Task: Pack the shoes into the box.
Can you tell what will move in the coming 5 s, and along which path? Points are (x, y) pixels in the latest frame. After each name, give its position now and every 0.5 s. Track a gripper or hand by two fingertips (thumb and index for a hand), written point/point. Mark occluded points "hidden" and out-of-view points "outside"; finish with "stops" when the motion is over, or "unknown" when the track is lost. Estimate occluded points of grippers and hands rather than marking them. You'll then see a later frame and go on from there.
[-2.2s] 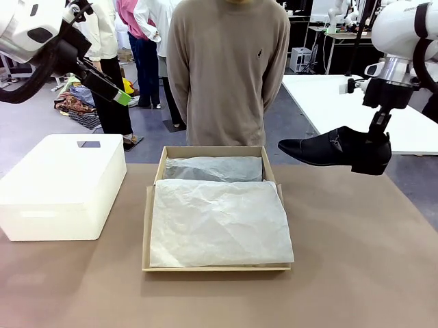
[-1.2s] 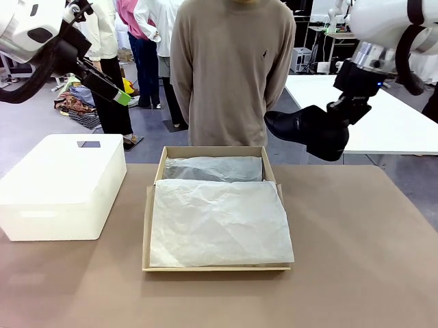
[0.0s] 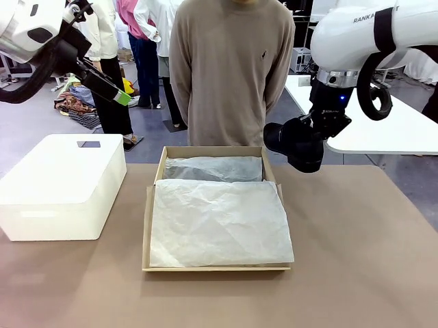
black leather shoe: (295, 143) (277, 142) (258, 143) (240, 145) (238, 142) (238, 143) (236, 143) (228, 145) (222, 150) (219, 156) (218, 163)
robot's right gripper: (317, 150)/(315, 150) (302, 149)/(300, 148) (270, 154)/(268, 154) (248, 155)/(246, 154) (243, 152)/(241, 152) (243, 153)/(242, 153) (237, 153)/(236, 152) (216, 154)/(215, 153) (202, 158)/(201, 157) (197, 164)/(197, 163) (197, 172)/(196, 171)

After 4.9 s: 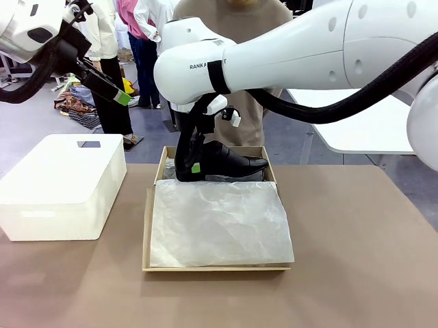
black leather shoe: (218, 163) (218, 165) (217, 169) (216, 176) (216, 182) (216, 187) stops
robot's right gripper: (196, 170)/(196, 169) (196, 173)/(196, 172) (194, 177)/(194, 176) (192, 179)/(192, 177) (192, 173)/(193, 164) (196, 157)/(198, 141) (197, 157)/(198, 141) (197, 157)/(198, 141) (198, 157)/(198, 140) (235, 134)/(219, 121) (277, 126)/(246, 121)

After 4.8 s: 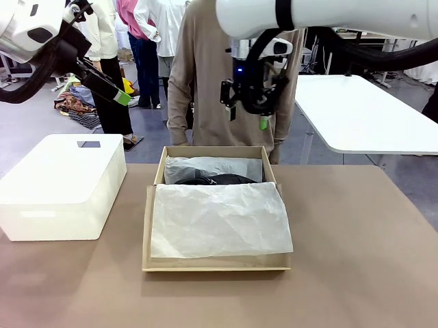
white tissue paper sheet: (221, 220) (221, 220) (221, 220) (221, 220) (221, 220) (221, 219) (220, 218) (218, 201) (217, 174) (217, 168) (216, 172)
hand on the left: (190, 159)/(185, 167) (195, 149)/(190, 158) (197, 145)/(191, 155) (207, 180)/(200, 188) (201, 185)/(194, 193) (211, 203)/(209, 217) (220, 222)/(224, 241) (224, 193)/(228, 207) (220, 157)/(221, 166) (208, 147)/(201, 157) (204, 154)/(191, 164)
hand on the right: (268, 163)/(272, 170) (265, 165)/(268, 173) (262, 166)/(266, 174) (264, 166)/(268, 174) (266, 166)/(270, 174) (265, 165)/(269, 173) (264, 164)/(267, 172) (263, 157)/(266, 164) (242, 146)/(246, 152) (227, 139)/(236, 155) (218, 135)/(234, 161)
robot's right gripper: (263, 128)/(235, 120) (282, 126)/(250, 123) (282, 127)/(250, 123) (285, 123)/(253, 122) (306, 111)/(281, 115) (316, 111)/(302, 116) (319, 118)/(308, 123) (319, 117)/(307, 122) (318, 113)/(314, 120) (319, 125)/(323, 130) (322, 136)/(324, 137)

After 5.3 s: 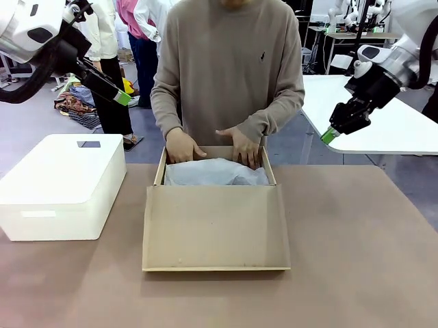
hand on the left: (206, 155)/(191, 166) (204, 118)/(200, 132) (195, 142)/(191, 151) (192, 156)/(187, 166) (185, 158)/(181, 167) outside outside outside outside outside outside
hand on the right: (216, 132)/(235, 163) (242, 117)/(248, 136) (265, 154)/(268, 166) (279, 169)/(282, 178) (268, 163)/(269, 172) outside outside outside outside outside outside
robot's right gripper: (324, 141)/(324, 141) (326, 143)/(326, 143) (325, 146)/(325, 146) (315, 165)/(315, 165) (313, 171)/(313, 171) (313, 171)/(313, 171) (312, 188)/(312, 188) (310, 213)/(310, 213) (303, 216)/(303, 216) (302, 217)/(303, 217) (299, 217)/(299, 217)

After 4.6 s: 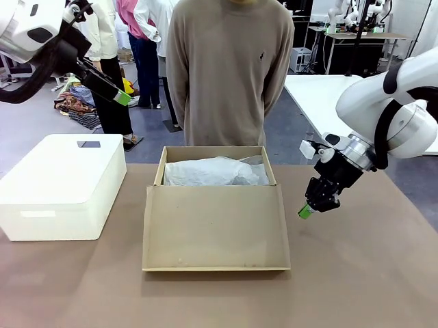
cardboard shoebox lid: (216, 228) (216, 228) (216, 228) (216, 228) (216, 227) (216, 223) (216, 212) (215, 202) (215, 167) (214, 156) (215, 163)
robot's right gripper: (302, 217)/(303, 217) (297, 217)/(298, 217) (287, 218)/(287, 218) (284, 220)/(284, 220) (279, 224)/(279, 224) (278, 225)/(278, 225) (279, 223)/(279, 223) (276, 207)/(276, 207) (273, 186)/(273, 186) (272, 166)/(272, 166) (266, 168)/(266, 168)

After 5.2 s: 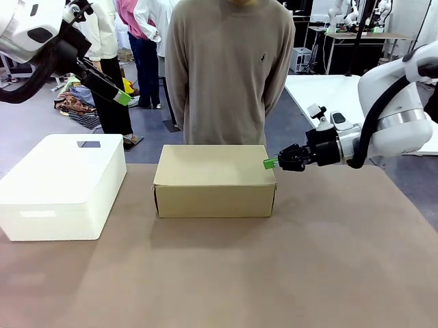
robot's left gripper: (127, 100)/(111, 83) (127, 100)/(111, 83) (127, 100)/(111, 83) (127, 100)/(111, 83) (127, 100)/(111, 83) (127, 100)/(111, 83) (127, 97)/(108, 83) (145, 86)/(132, 80) (150, 97)/(148, 96) (168, 109)/(167, 109) (163, 104)/(163, 103)
robot's right gripper: (265, 165)/(265, 165) (266, 163)/(266, 163) (266, 164)/(266, 164) (278, 149)/(278, 150) (297, 138)/(295, 141) (308, 132)/(300, 139) (311, 132)/(302, 141) (310, 134)/(302, 143) (311, 126)/(302, 136) (315, 120)/(303, 133) (315, 121)/(303, 134)

